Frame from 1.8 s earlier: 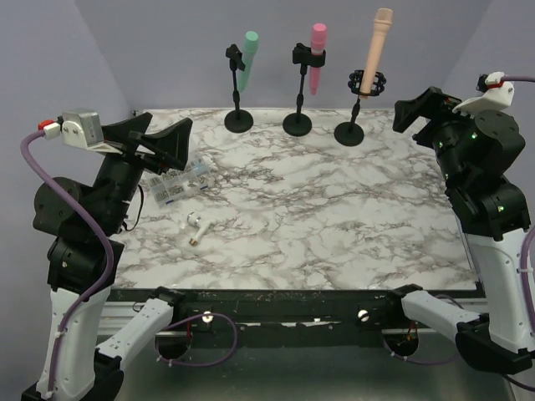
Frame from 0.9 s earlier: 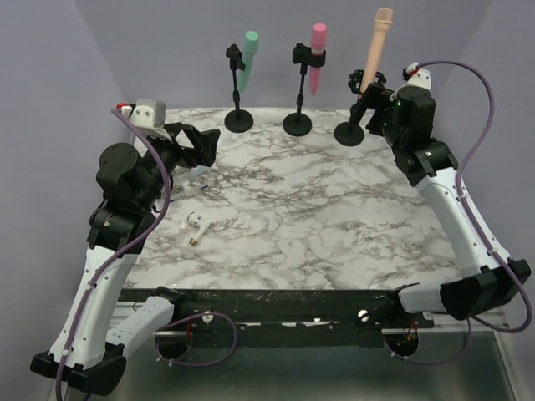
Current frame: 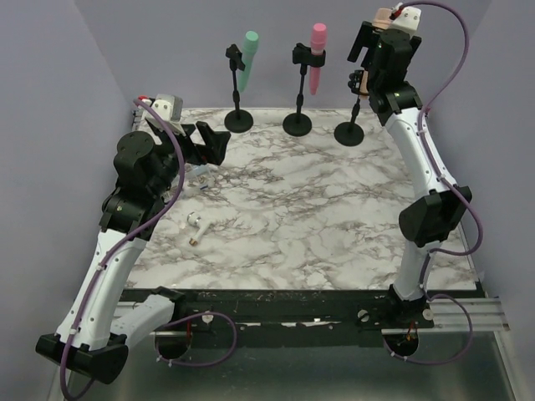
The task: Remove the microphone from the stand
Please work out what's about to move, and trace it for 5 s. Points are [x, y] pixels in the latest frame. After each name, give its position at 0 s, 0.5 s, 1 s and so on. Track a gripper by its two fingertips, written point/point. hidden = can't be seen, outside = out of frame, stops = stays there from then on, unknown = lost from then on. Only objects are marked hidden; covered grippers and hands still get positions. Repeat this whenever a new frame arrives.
peach microphone: [374, 52] [374, 52] [374, 52] [375, 49] [384, 40] [392, 39] [342, 103] [288, 172] [263, 243] [248, 255] [245, 253]
robot's left gripper: [197, 126]/[230, 132] [201, 126]/[233, 133] [202, 127]/[234, 133] [204, 127]/[235, 134] [205, 128]/[237, 134] [208, 128]/[239, 135] [208, 128]/[239, 136] [189, 127]/[224, 133] [166, 138]/[203, 140] [169, 142]/[206, 145] [170, 141]/[206, 144]
robot's right gripper: [362, 43]/[394, 52] [363, 51]/[392, 57] [369, 47]/[385, 50] [372, 44]/[384, 46] [381, 22]/[394, 24] [390, 20]/[403, 24] [333, 97]/[342, 96] [276, 175]/[283, 167] [254, 258]/[256, 247] [239, 257]/[240, 246] [235, 257]/[236, 246]

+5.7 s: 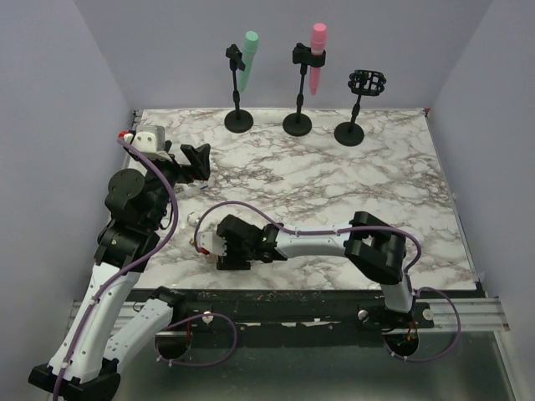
black stand with shock mount: [356, 109] [356, 109] [356, 109] [356, 109] [356, 109] [356, 109] [356, 109] [356, 111] [354, 111] [341, 115] [335, 121]
robot's left gripper: [172, 141]/[209, 144] [173, 141]/[209, 144] [172, 141]/[208, 144] [180, 142]/[215, 147] [185, 143]/[220, 148] [195, 145]/[228, 150] [198, 146]/[231, 151] stops
robot's right gripper: [234, 262]/[234, 237] [233, 257]/[237, 227] [257, 169]/[286, 147] [355, 73]/[384, 82] [376, 60]/[398, 75] [371, 65]/[384, 78] [369, 63]/[377, 78] [370, 73]/[370, 93] [367, 67]/[362, 88] [350, 73]/[346, 93] [346, 72]/[349, 98]

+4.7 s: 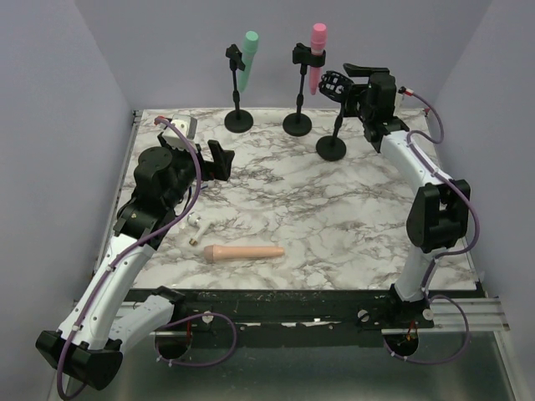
black stand with shock mount: [335, 117] [334, 124] [334, 124] [334, 124] [334, 124] [334, 124] [333, 127] [331, 132] stops
robot's right gripper: [348, 66]/[343, 94] [344, 74]/[354, 96] [358, 68]/[365, 84] [348, 81]/[351, 93] [344, 90]/[348, 100] [344, 93]/[348, 102] [342, 108]/[346, 116] [340, 113]/[345, 122] [343, 99]/[353, 115] [332, 61]/[353, 69] [312, 37]/[340, 40]

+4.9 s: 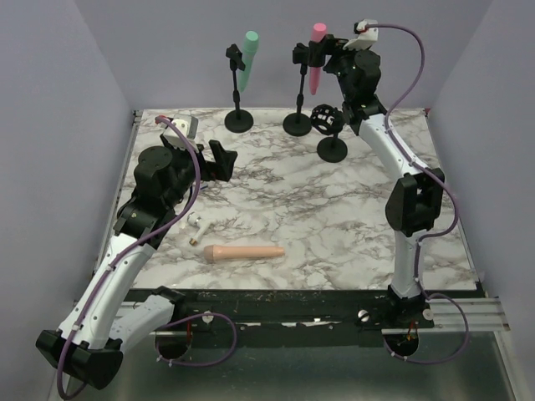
pink microphone: [317, 58] [317, 58] [315, 58] [305, 65] [298, 88] [301, 107] [302, 108] [301, 109] [305, 98] [329, 58] [363, 61]
black stand with clip: [302, 91] [302, 91] [300, 91] [291, 102] [284, 131] [287, 152] stops
robot's left gripper: [205, 146]/[237, 152] [206, 146]/[237, 152] [207, 146]/[238, 152] [209, 147]/[240, 153] [211, 147]/[242, 154] [231, 146]/[258, 152] [261, 110]/[283, 123] [280, 108]/[290, 119] [283, 111]/[286, 114] [282, 113]/[287, 118] [277, 119]/[285, 125]
robot's right gripper: [311, 42]/[339, 44] [299, 44]/[327, 46] [309, 44]/[321, 44] [299, 53]/[311, 51] [292, 78]/[303, 75] [297, 94]/[308, 90] [295, 97]/[305, 92] [295, 97]/[305, 92] [297, 91]/[308, 86] [329, 21]/[344, 18] [365, 52]/[381, 50]

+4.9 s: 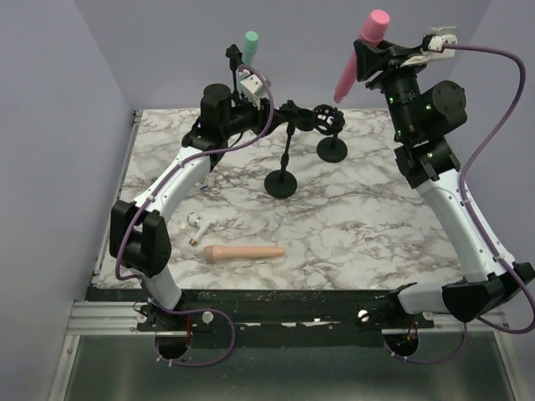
pink microphone: [361, 54] [370, 88] [349, 104] [348, 109] [346, 111] [344, 112] [342, 113] [335, 120] [313, 139] [286, 174] [280, 217]
robot's left gripper: [280, 113]/[285, 118] [270, 124]/[289, 138] [265, 119]/[287, 130] [260, 91]/[287, 89] [265, 111]/[291, 108] [262, 119]/[287, 116] [262, 137]/[286, 133] [243, 129]/[268, 124] [223, 108]/[249, 107] [185, 123]/[214, 123] [190, 122]/[218, 123]
robot's right gripper: [360, 39]/[376, 38] [366, 75]/[382, 73] [344, 90]/[359, 86] [341, 96]/[356, 92] [338, 98]/[352, 93] [337, 99]/[351, 94] [336, 101]/[349, 96] [328, 108]/[341, 102] [304, 124]/[315, 115] [257, 183]/[263, 171] [255, 222]/[258, 211]

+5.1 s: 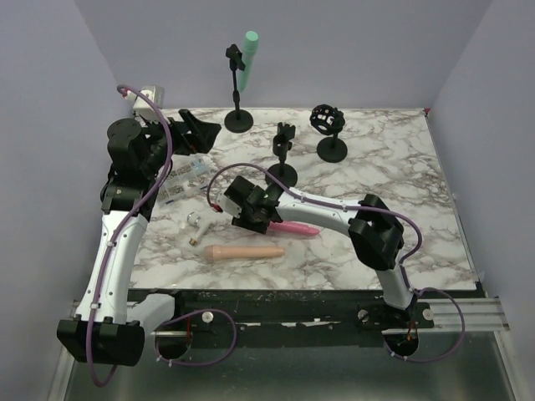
robot's right gripper: [258, 227]/[261, 215] [258, 232]/[260, 221] [255, 235]/[257, 223] [253, 236]/[256, 219] [254, 236]/[257, 215] [248, 230]/[255, 201] [245, 181]/[271, 157] [245, 88]/[278, 87] [229, 63]/[256, 69] [250, 44]/[276, 44] [243, 63]/[267, 49]

